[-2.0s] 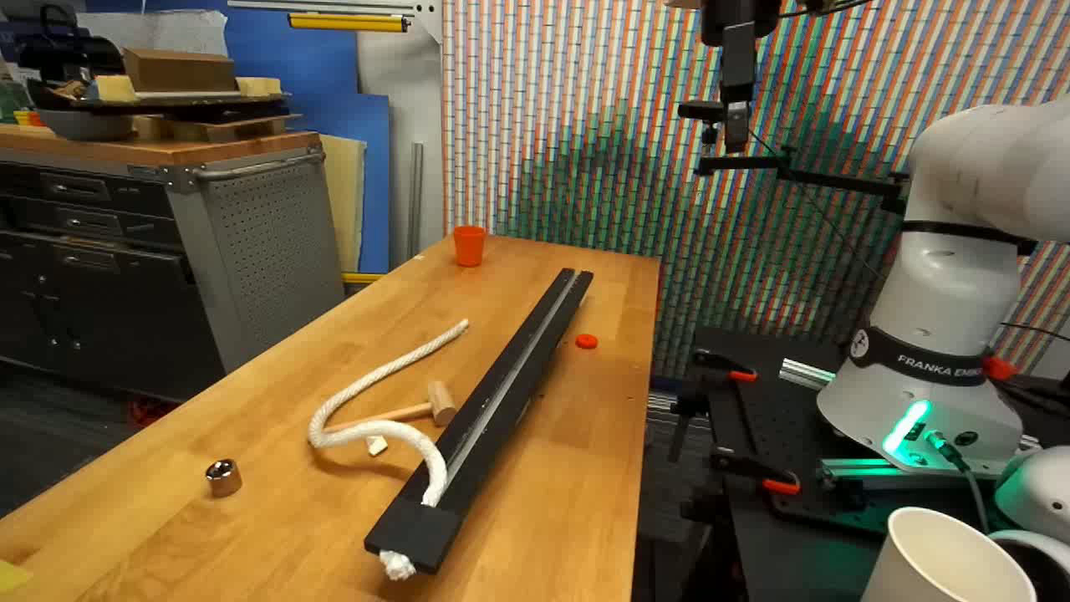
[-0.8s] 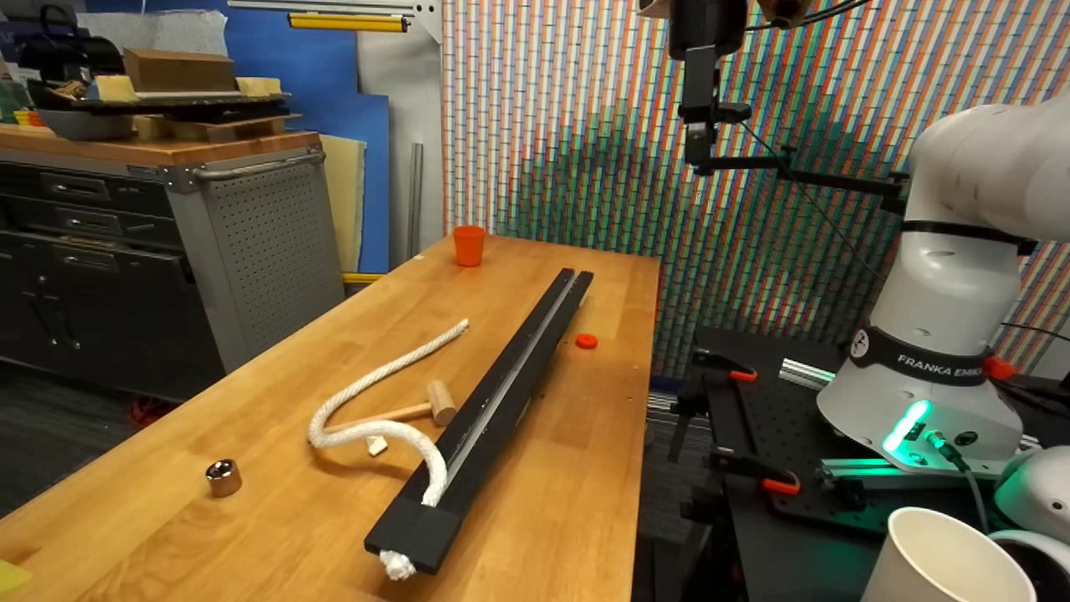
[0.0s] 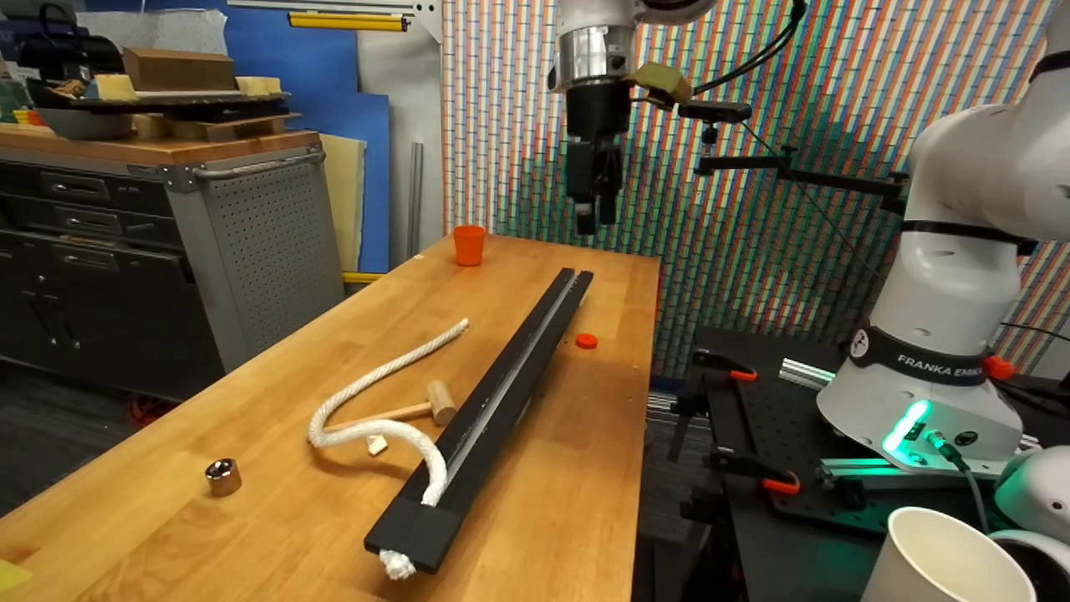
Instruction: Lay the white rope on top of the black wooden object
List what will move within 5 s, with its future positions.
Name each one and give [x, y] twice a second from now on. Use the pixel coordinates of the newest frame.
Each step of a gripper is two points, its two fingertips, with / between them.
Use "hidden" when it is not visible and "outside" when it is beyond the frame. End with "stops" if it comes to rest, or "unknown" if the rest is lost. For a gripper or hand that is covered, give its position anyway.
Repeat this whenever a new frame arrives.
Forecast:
white rope: [386, 430] [386, 430] [386, 430] [386, 430] [386, 430] [386, 430] [386, 430] [386, 430] [392, 427] [400, 422] [408, 418]
gripper: [608, 223]/[590, 234] [555, 260]/[528, 277] [512, 290]/[477, 309] [491, 307]/[447, 325] [486, 315]/[436, 332] [471, 333]/[419, 345] [460, 332]/[409, 339] [462, 331]/[412, 336] [448, 332]/[424, 335] [445, 329]/[439, 329] [457, 302]/[452, 302]

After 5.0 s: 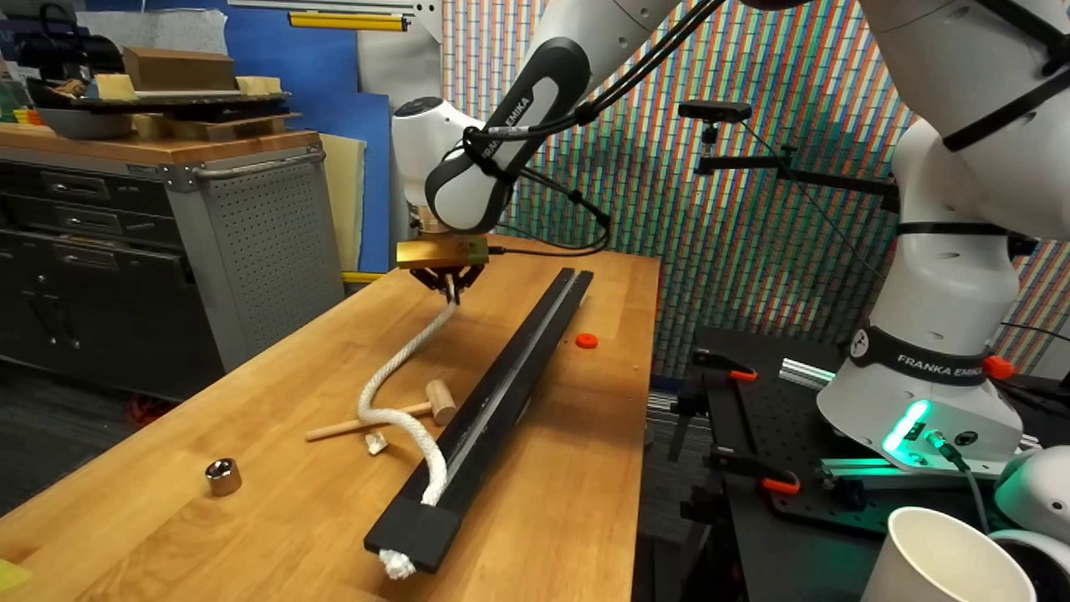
white rope: [408, 418] [433, 407] [467, 399] [481, 400] [492, 402] stops
gripper: [457, 302]/[452, 302] [482, 266]/[477, 266] [530, 232]/[525, 233] [573, 235]/[568, 237] [586, 259]/[581, 260] [598, 261]/[594, 263] [596, 275]/[591, 276] [582, 278]/[577, 279] stops

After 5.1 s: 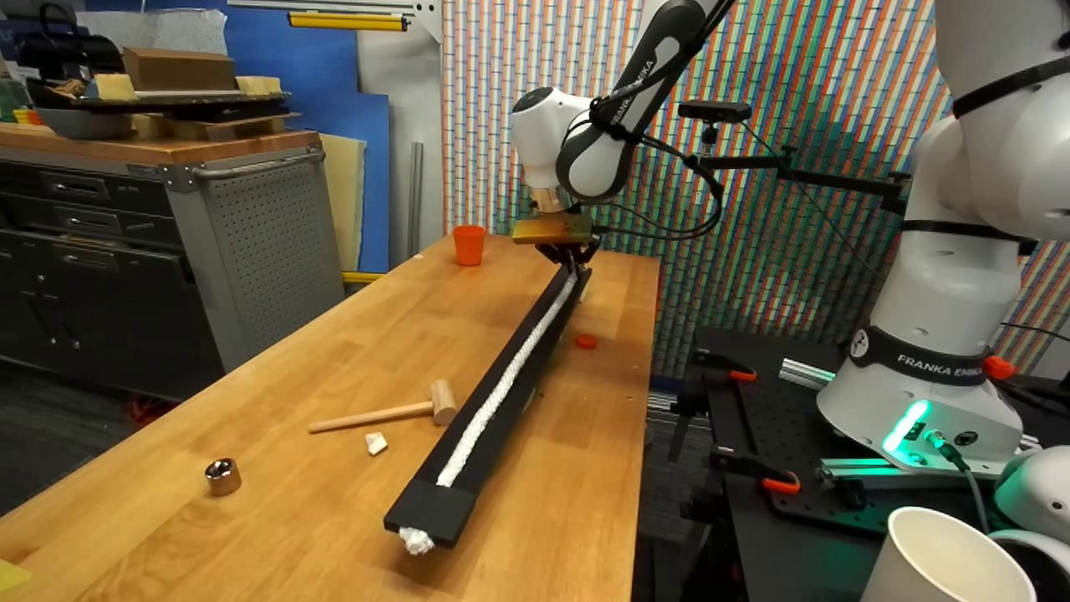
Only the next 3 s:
gripper: [578, 275]/[574, 275] [576, 274]/[571, 274] [573, 272]/[568, 272] [573, 272]/[568, 272] [589, 263]/[560, 263] [567, 247]/[524, 246] [546, 231]/[500, 229]

